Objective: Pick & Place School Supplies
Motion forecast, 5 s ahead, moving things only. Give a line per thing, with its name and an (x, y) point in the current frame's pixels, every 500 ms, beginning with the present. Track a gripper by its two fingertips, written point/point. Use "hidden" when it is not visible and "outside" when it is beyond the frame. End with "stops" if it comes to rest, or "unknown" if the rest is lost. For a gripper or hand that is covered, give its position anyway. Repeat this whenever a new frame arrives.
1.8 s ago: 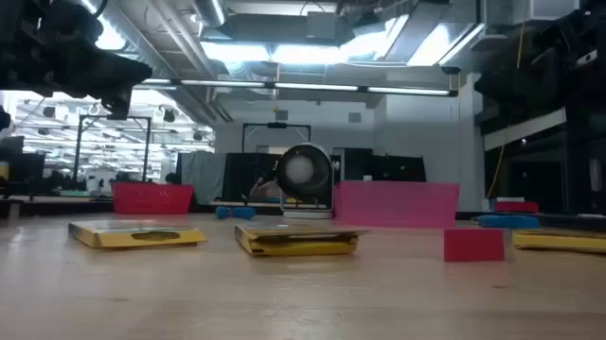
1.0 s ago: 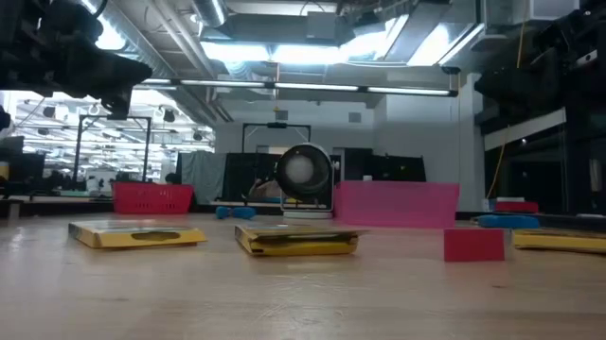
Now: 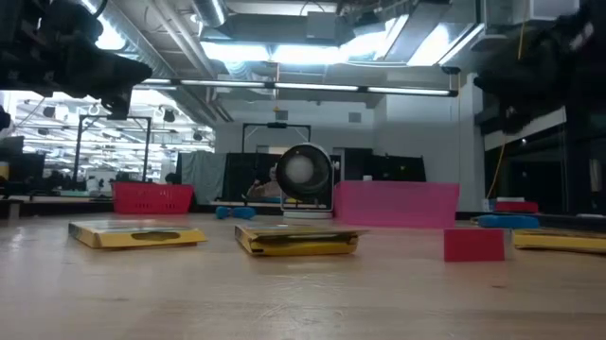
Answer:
robot's left gripper: (151, 76)/(149, 73) (151, 76)/(149, 73) (164, 48)/(163, 45) outside (161, 84)/(161, 79) (130, 106)/(127, 102) (69, 114)/(8, 101) (170, 101)/(150, 95) (180, 151)/(165, 139) (139, 211)/(141, 212) (167, 218)/(180, 219)
robot's right gripper: (480, 74)/(476, 81) (473, 84)/(472, 94) (490, 7)/(485, 17) outside/(485, 3) outside (557, 46)/(556, 60) outside outside outside outside outside

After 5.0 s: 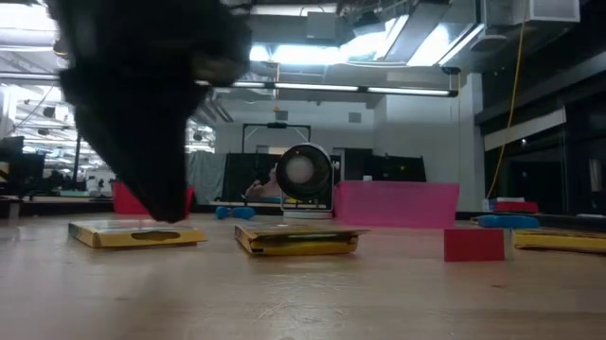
yellow and green crayon box: (136, 233) (136, 233) (136, 233) (135, 234) (138, 235) (143, 235) (203, 233) (264, 231) (288, 230) stops
robot's left gripper: (167, 218)/(180, 219) (145, 208)/(167, 207) (151, 210)/(173, 209) (141, 233)/(159, 235) (145, 246)/(162, 250) (161, 242)/(161, 242) (237, 143)/(237, 143) (327, 39)/(327, 38) (250, 87)/(255, 79) (191, 183)/(235, 133) (192, 205)/(229, 162)

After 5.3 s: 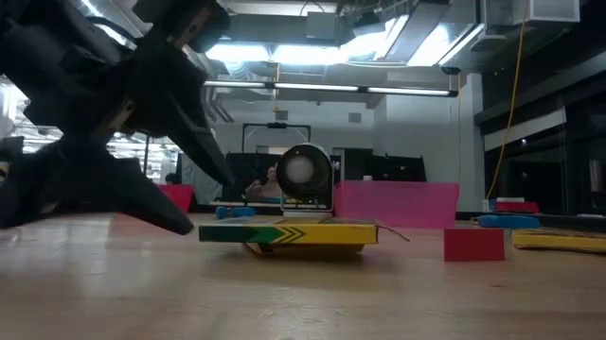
yellow and green crayon box: (288, 230) (318, 230) (333, 229) (339, 227) (347, 213) (333, 177) (305, 154) (257, 171) (271, 176) (277, 185) (240, 212)
red eraser: (474, 245) (474, 245) (474, 245) (479, 247) (499, 258) stops
robot's left gripper: (192, 231)/(231, 189) (231, 255)/(272, 209) (238, 272)/(277, 232) (245, 273)/(266, 253) (250, 247)/(250, 247) (245, 200)/(245, 200) (258, 126)/(258, 126) (248, 97)/(248, 97) (256, 108)/(257, 108) (282, 122)/(282, 122) (254, 148)/(254, 148)

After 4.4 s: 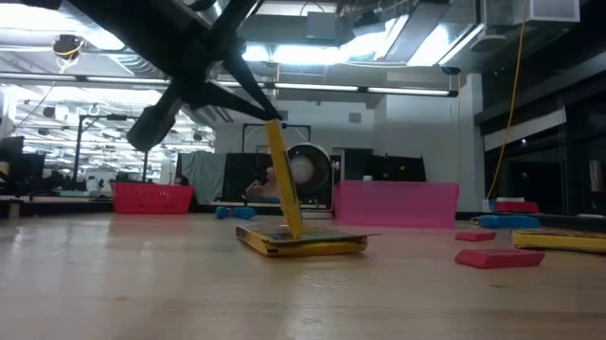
yellow and green crayon box: (284, 179) (248, 207) (211, 234) (211, 234) (211, 234) (211, 234) (212, 234) (213, 233) (205, 225) (230, 202) (253, 67)
worn yellow crayon box: (303, 240) (303, 240) (303, 240) (303, 240) (303, 240) (303, 240) (300, 240) (292, 241) (268, 242) (275, 242) (278, 242)
robot's left gripper: (280, 122)/(280, 122) (271, 137)/(271, 137) (202, 161)/(202, 160) (176, 195)/(176, 195) (186, 197)/(187, 197) (191, 222)/(191, 222) (190, 229)/(190, 229) (191, 229)/(191, 229) (190, 229)/(191, 229) (195, 149)/(196, 148) (153, 69)/(172, 38)
robot's right gripper: outside outside outside/(407, 9) (335, 32)/(346, 88) (316, 117)/(335, 162) (273, 145)/(298, 188) (274, 171)/(299, 207) (261, 190)/(288, 225) (223, 202)/(251, 230) (229, 180)/(234, 186) (257, 42)/(260, 50)

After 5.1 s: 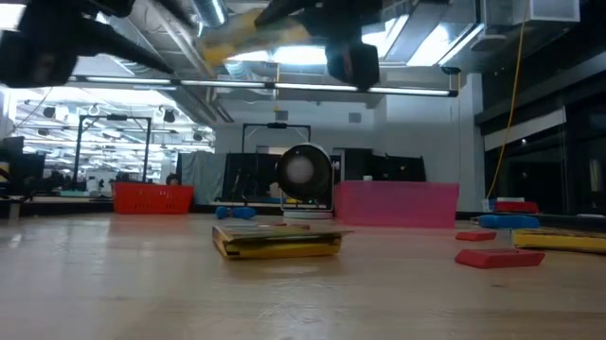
yellow and green crayon box: (258, 35) (254, 30) (247, 37) (223, 77) (185, 103) (161, 129) (154, 157) (150, 169) (151, 179) (149, 195) (149, 195)
robot's left gripper: (176, 71)/(199, 33) (258, 59)/(269, 38) (240, 39)/(243, 32) (244, 85)/(247, 83) (178, 100)/(180, 100) (154, 141)/(155, 141) (145, 157)/(145, 158) (140, 169)/(140, 169) (143, 178)/(144, 179) (150, 171)/(151, 173) (203, 91)/(206, 84)
robot's right gripper: (259, 25)/(262, 34) (271, 23)/(274, 32) outside/(303, 22) outside/(396, 22) outside/(440, 30) outside/(448, 18) outside/(458, 2) outside outside outside outside

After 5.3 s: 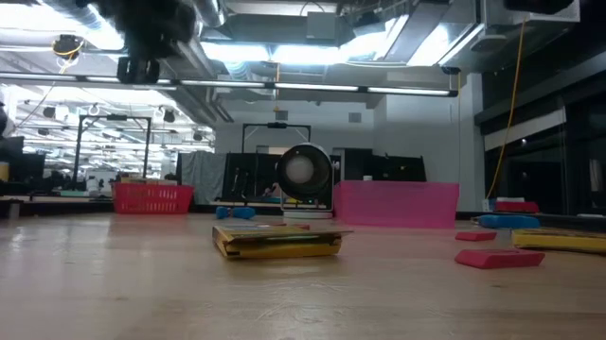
worn yellow crayon box: (278, 242) (278, 242) (278, 242) (278, 242) (278, 242) (272, 231) (257, 203) (242, 175) (265, 68) (279, 3) (278, 3)
robot's left gripper: (186, 58)/(189, 47) (200, 25)/(201, 8) (175, 76)/(171, 62) (135, 64)/(132, 56) (117, 65)/(113, 58) (116, 66)/(113, 58) (112, 65)/(109, 57) (141, 25)/(139, 16) outside outside outside
robot's right gripper: outside outside/(466, 48) outside/(460, 38) (385, 198)/(357, 178) (348, 237)/(332, 214) (332, 240)/(319, 218) (323, 234)/(320, 228) (305, 111)/(304, 111) outside outside outside

